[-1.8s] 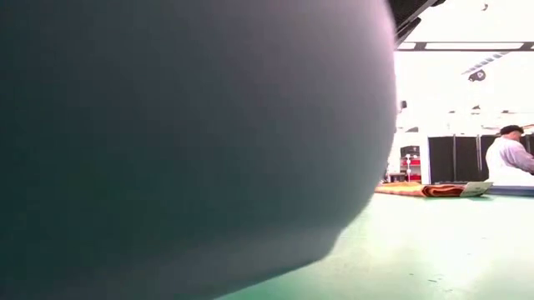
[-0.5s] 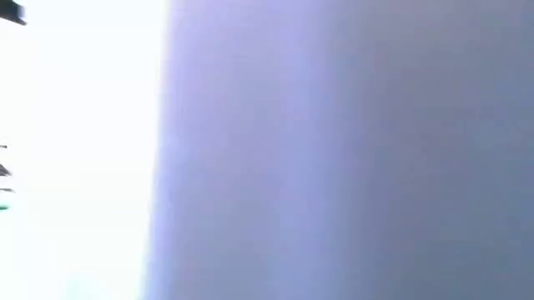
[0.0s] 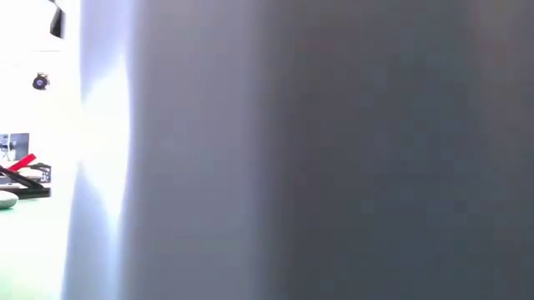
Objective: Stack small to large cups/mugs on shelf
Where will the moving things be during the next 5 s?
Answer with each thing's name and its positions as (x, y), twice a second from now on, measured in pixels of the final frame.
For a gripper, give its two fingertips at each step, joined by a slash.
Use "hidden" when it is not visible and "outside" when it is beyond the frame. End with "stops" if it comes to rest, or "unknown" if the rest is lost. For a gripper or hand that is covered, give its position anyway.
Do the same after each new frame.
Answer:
large pale blue ribbed mug: (342, 125) (342, 125) (342, 125) (377, 125) (393, 125) (375, 127) (355, 129) (334, 132) (325, 133) stops
left gripper: outside outside (159, 58)/(150, 17) (209, 83)/(200, 32) (234, 107)/(229, 49) (225, 111)/(222, 53) (218, 108)/(216, 50) (211, 105)/(211, 47) (202, 98)/(202, 40) (190, 82)/(190, 27) (178, 66)/(174, 18)

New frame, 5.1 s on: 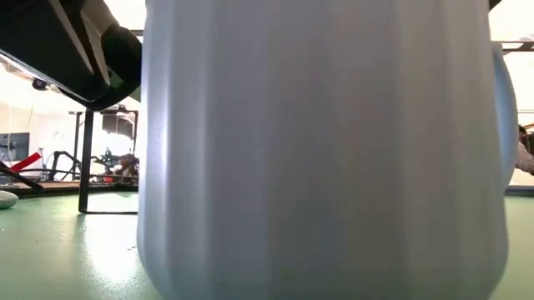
large pale blue ribbed mug: (325, 133) (325, 133) (325, 133) (322, 133) (319, 133) (278, 73) (238, 13) hidden (207, 27) (200, 32) (196, 36)
shelf with black metal frame: (189, 124) (189, 124) (189, 124) (189, 124) (189, 124) (189, 124) (189, 124) (179, 122) stops
left gripper: (175, 62)/(171, 17) (175, 62)/(171, 17) (175, 69)/(171, 23) (177, 71)/(173, 25) (179, 71)/(175, 25) (171, 46)/(165, 12) (163, 21)/(154, 0) outside (129, 0)/(117, 0) (126, 4)/(117, 0) (124, 5)/(117, 0)
right gripper: (442, 13)/(434, 0) (435, 35)/(427, 0) (430, 41)/(422, 0) (426, 55)/(420, 11) (421, 71)/(417, 25) (359, 49)/(357, 15) (296, 27)/(296, 4) outside (234, 16)/(235, 4) (224, 24)/(229, 18) (222, 34)/(238, 41)

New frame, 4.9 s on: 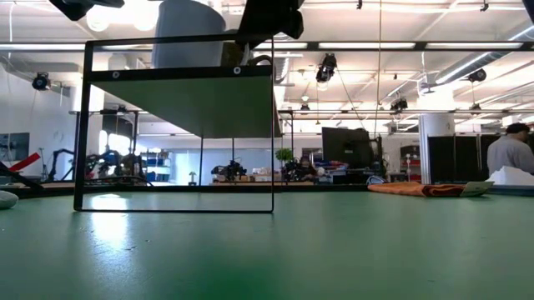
left gripper: (124, 3)/(117, 0) (125, 10)/(117, 0) (121, 0)/(113, 0) outside outside outside (88, 0)/(75, 0) (93, 0)/(83, 0) (101, 3)/(92, 0) (94, 1)/(86, 0) (96, 7)/(89, 1)
right gripper: (221, 35)/(237, 40) (225, 32)/(244, 43) (248, 2)/(250, 0) outside outside outside (392, 27)/(400, 10) (414, 43)/(423, 27) (419, 38)/(427, 24) (420, 40)/(429, 25) (420, 46)/(427, 33)

